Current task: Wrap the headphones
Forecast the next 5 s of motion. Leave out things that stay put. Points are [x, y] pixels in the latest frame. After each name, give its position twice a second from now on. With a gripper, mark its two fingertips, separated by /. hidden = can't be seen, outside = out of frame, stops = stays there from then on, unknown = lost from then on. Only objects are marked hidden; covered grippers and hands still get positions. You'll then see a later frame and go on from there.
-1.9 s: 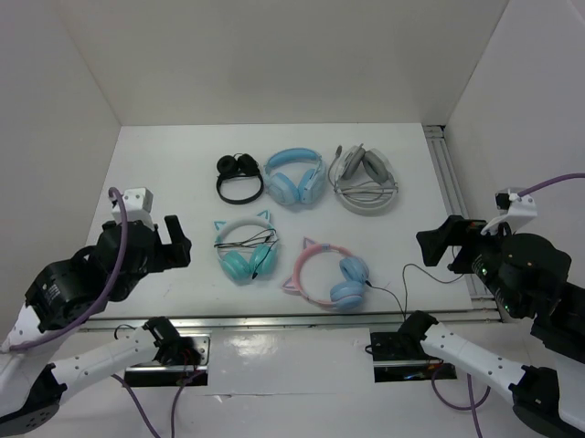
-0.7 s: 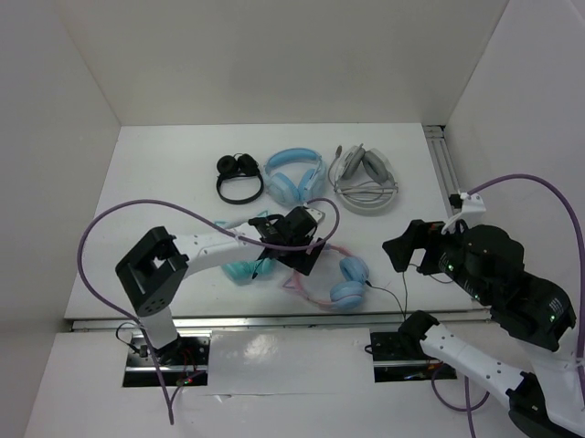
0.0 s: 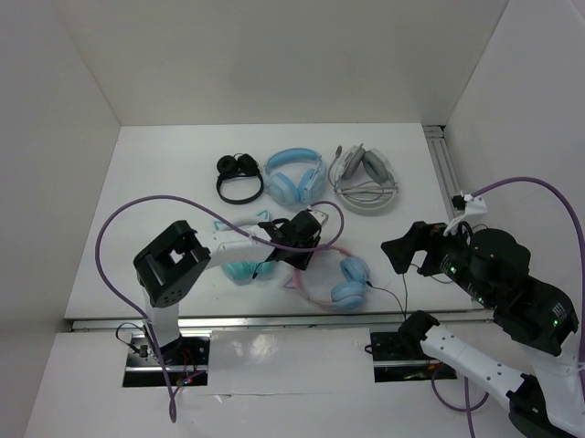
pink and blue cat-ear headphones: [329, 276] [330, 278] [269, 203] [223, 176] [213, 182] [218, 182] [222, 179] [236, 183] [241, 199] [267, 238] [286, 276]
robot's left gripper: [297, 260]/[307, 265] [299, 264]/[301, 265] [260, 188]/[262, 188] [158, 179]/[160, 179] [156, 184]/[159, 183] [169, 180]/[171, 180] [177, 179]/[179, 179] [183, 177]/[185, 176] [186, 196]/[188, 196] [227, 210]/[229, 211] [268, 240]/[270, 241]
robot's right gripper: [380, 240]/[413, 236] [381, 239]/[414, 235] [394, 229]/[420, 217] [313, 199]/[339, 178] [297, 190]/[315, 173] [305, 203]/[310, 199] [311, 202]/[311, 202] [302, 220]/[302, 220] [341, 208]/[341, 208] [336, 205]/[336, 205] [316, 209]/[316, 209]

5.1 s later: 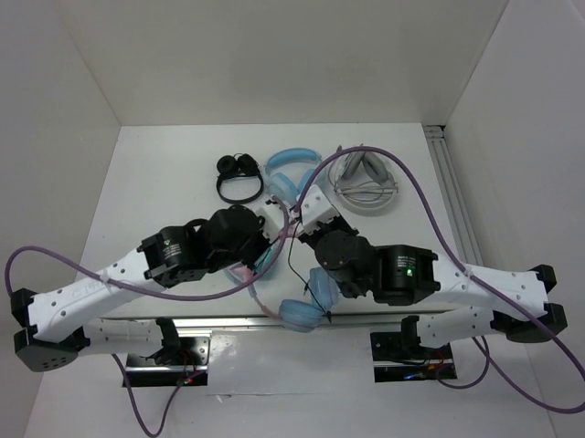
pink and blue cat-ear headphones: [288, 281] [289, 288] [289, 287] [296, 285] [303, 277] [301, 282] [282, 270] [271, 258] [277, 245] [274, 223] [276, 195]
robot's left gripper: [268, 240]/[269, 242] [265, 241]/[267, 243] [260, 236]/[261, 238] [274, 240]/[275, 242] [278, 237]/[279, 239] [275, 240]/[277, 242] [257, 233]/[258, 235] [235, 223]/[237, 225] [237, 211]/[239, 212] [230, 199]/[232, 200] [223, 175]/[225, 176]
robot's right gripper: [317, 209]/[317, 209] [330, 195]/[330, 195] [324, 193]/[324, 193] [320, 178]/[320, 178] [319, 173]/[319, 173] [312, 191]/[312, 191] [308, 193]/[308, 193] [296, 200]/[296, 200] [283, 219]/[286, 215] [279, 235]/[283, 230] [272, 244]/[277, 236]

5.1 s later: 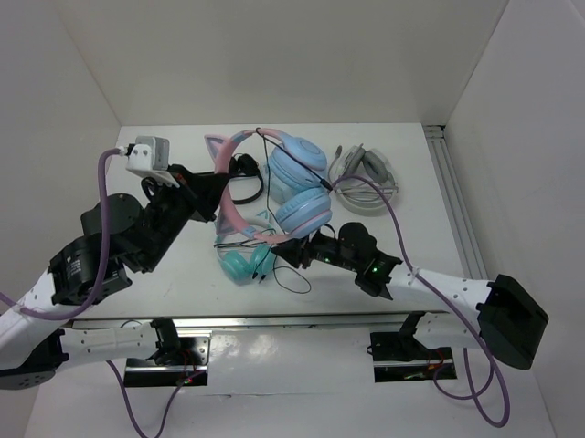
pink and blue cat-ear headphones: [277, 186] [268, 173] [252, 174] [254, 198] [266, 239] [266, 256] [263, 267] [265, 265] [271, 242] [273, 208] [270, 184]
robot's left gripper: [223, 172]/[225, 172] [209, 166]/[212, 165] [196, 172]/[198, 172] [196, 187]/[199, 187] [225, 218]/[228, 219] [234, 229]/[236, 230] [227, 235]/[229, 237] [233, 243]/[234, 245] [229, 212]/[232, 213] [221, 174]/[224, 175] [219, 169]/[221, 169]
robot's right gripper: [271, 248]/[276, 240] [262, 260]/[262, 260] [254, 290]/[254, 290] [272, 271]/[272, 271] [288, 255]/[288, 255] [303, 244]/[305, 243] [330, 219]/[337, 214] [319, 214]/[343, 198] [317, 246]/[341, 221] [303, 265]/[325, 238] [299, 258]/[325, 236]

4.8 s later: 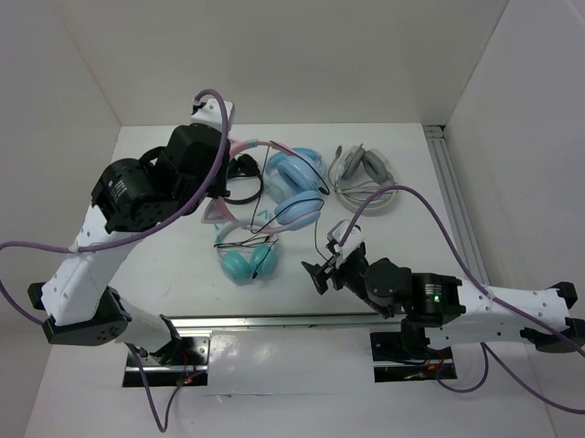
pink and blue cat-ear headphones: [271, 186] [268, 181] [260, 184] [260, 205] [270, 245] [278, 247] [284, 220] [291, 195] [297, 175] [291, 160] [284, 159]
robot's left gripper: [219, 169]/[221, 170] [215, 165]/[218, 166] [206, 163]/[208, 164] [215, 193]/[217, 194] [245, 227]/[247, 229] [243, 212]/[245, 213] [243, 185]/[245, 187] [248, 172]/[250, 173] [252, 156]/[255, 156] [239, 142]/[242, 142] [234, 143]/[236, 143]
robot's right gripper: [300, 261]/[325, 237] [306, 241]/[327, 227] [309, 231]/[309, 231] [344, 186]/[344, 186] [342, 166]/[342, 166] [334, 154]/[334, 154] [316, 161]/[316, 161] [294, 187]/[295, 185] [280, 202]/[283, 196] [277, 207]/[280, 202] [275, 219]/[278, 214]

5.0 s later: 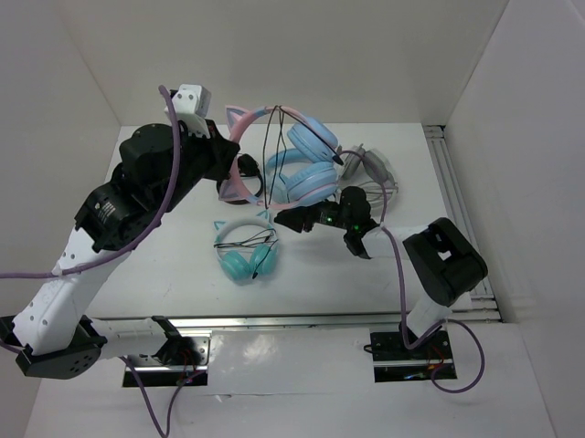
pink and blue cat-ear headphones: [284, 159] [284, 160] [283, 159] [264, 151] [240, 143] [240, 160] [238, 180] [261, 219] [267, 253] [272, 272] [277, 274]
robot's left gripper: [234, 143]/[236, 143] [233, 143]/[236, 143] [232, 143]/[235, 144] [210, 144]/[213, 143] [186, 143]/[188, 143] [185, 162]/[187, 161] [189, 178]/[191, 177] [229, 197]/[231, 198] [242, 225]/[244, 227] [248, 234]/[250, 236] [253, 230]/[255, 232]
robot's right gripper: [275, 219]/[277, 214] [278, 220]/[282, 215] [284, 217]/[285, 216] [286, 235]/[288, 234] [279, 263]/[280, 261] [262, 269]/[264, 267] [254, 259]/[256, 257] [270, 240]/[272, 238] [291, 230]/[293, 228] [304, 231]/[306, 228] [316, 227]/[321, 222]

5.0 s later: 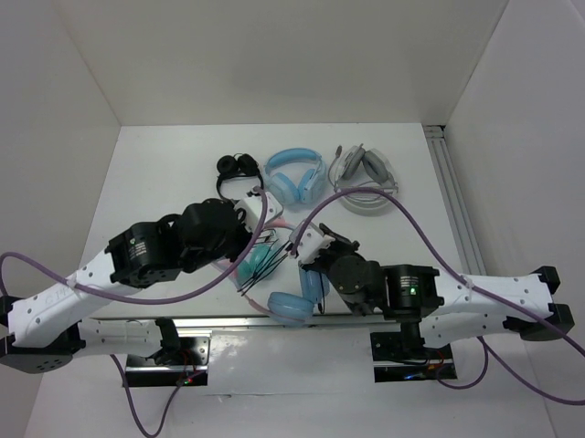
pink and blue cat-ear headphones: [277, 274] [272, 287] [271, 285] [293, 287] [322, 248] [316, 253] [319, 254] [358, 249] [382, 263] [391, 255] [401, 257]
robot's left gripper: [253, 230]/[255, 232] [252, 238]/[254, 240] [250, 237]/[251, 239] [279, 242]/[280, 244] [320, 209]/[320, 210] [311, 216]/[311, 217] [316, 219]/[316, 221] [353, 213]/[354, 214] [372, 228]/[373, 230] [375, 220]/[376, 221] [382, 223]/[386, 227]
robot's right gripper: [315, 227]/[319, 222] [319, 228]/[335, 213] [329, 223]/[364, 200] [369, 179]/[418, 174] [347, 191]/[392, 180] [353, 197]/[396, 185] [355, 199]/[398, 187] [362, 195]/[404, 182] [382, 186]/[421, 174] [376, 191]/[416, 179] [371, 196]/[410, 183]

